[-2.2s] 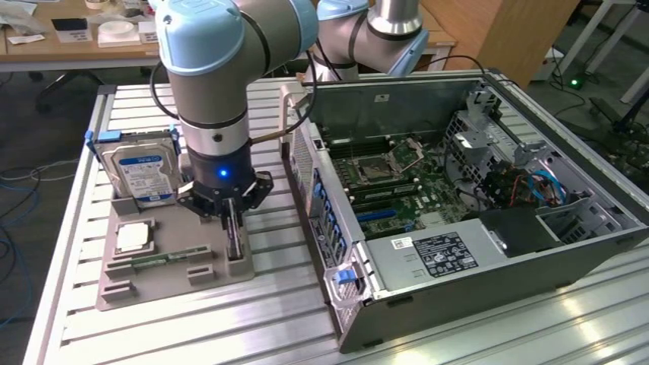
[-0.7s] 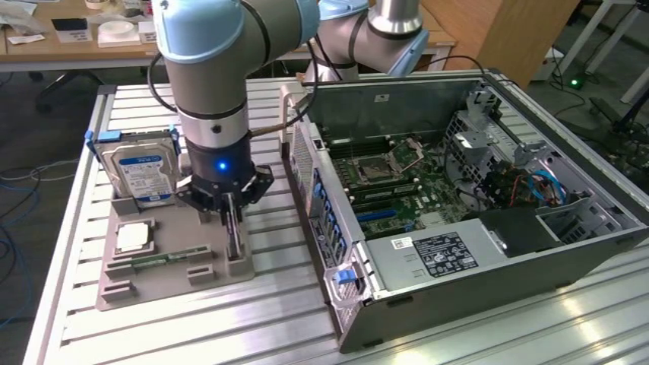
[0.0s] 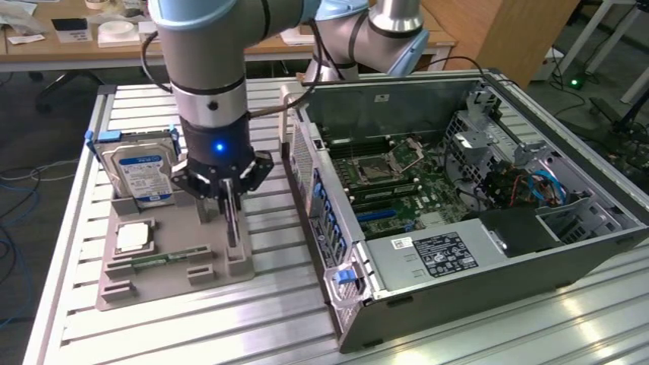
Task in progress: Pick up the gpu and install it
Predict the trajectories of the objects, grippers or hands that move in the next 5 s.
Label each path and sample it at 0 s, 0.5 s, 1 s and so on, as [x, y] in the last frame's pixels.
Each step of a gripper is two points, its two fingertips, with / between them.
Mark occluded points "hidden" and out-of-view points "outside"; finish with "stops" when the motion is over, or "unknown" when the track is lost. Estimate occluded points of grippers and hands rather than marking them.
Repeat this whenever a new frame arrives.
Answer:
graphics card: [228, 205] [227, 195] [225, 185] [223, 174] [221, 160] [219, 145] [217, 131] [216, 121] [215, 115] stops
black two-finger gripper: [222, 213]/[239, 211] [221, 203]/[238, 201] [219, 193]/[236, 191] [216, 183]/[235, 181] [214, 168]/[233, 166] [211, 153]/[231, 151] [208, 140]/[229, 137] [206, 129]/[228, 127] [205, 122]/[227, 120] stops

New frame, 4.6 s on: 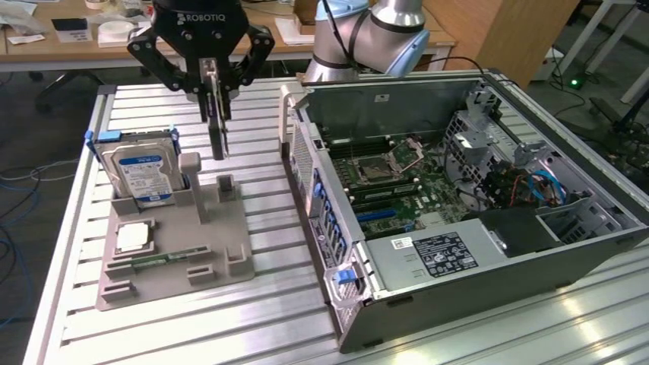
graphics card: [215, 114] [216, 114] [224, 113] [236, 112] [250, 110] [263, 109] [275, 108] [289, 108] [301, 107] [313, 106] [327, 105]
black two-finger gripper: [205, 122]/[227, 120] [206, 122]/[228, 120] [213, 121]/[235, 119] [226, 120]/[246, 118] [239, 119]/[259, 117] [252, 118]/[270, 116] [264, 117]/[282, 115] [278, 116]/[295, 114] [289, 115]/[306, 113] [301, 114]/[318, 112] [314, 114]/[331, 112]

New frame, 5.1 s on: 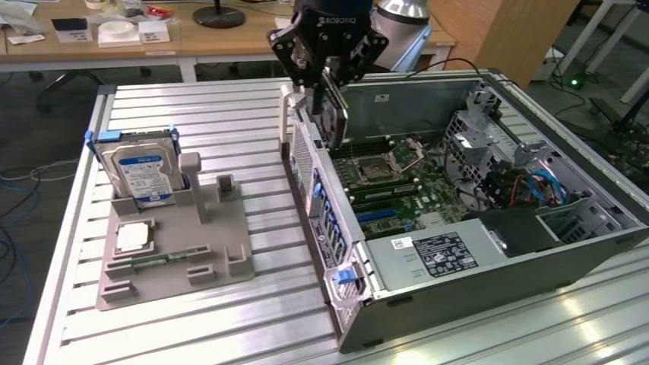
graphics card: [330, 104] [343, 104] [356, 103] [370, 102] [383, 101] [397, 101] [408, 100] [419, 99] [431, 98] [442, 98] [448, 97]
black two-finger gripper: [316, 114]/[334, 112] [330, 113]/[346, 111] [343, 112]/[359, 110] [357, 111]/[372, 109] [370, 111]/[386, 108] [384, 110]/[399, 108] [396, 109]/[411, 107] [408, 108]/[422, 106] [420, 108]/[434, 106] [432, 107]/[445, 105] [439, 106]/[452, 104]

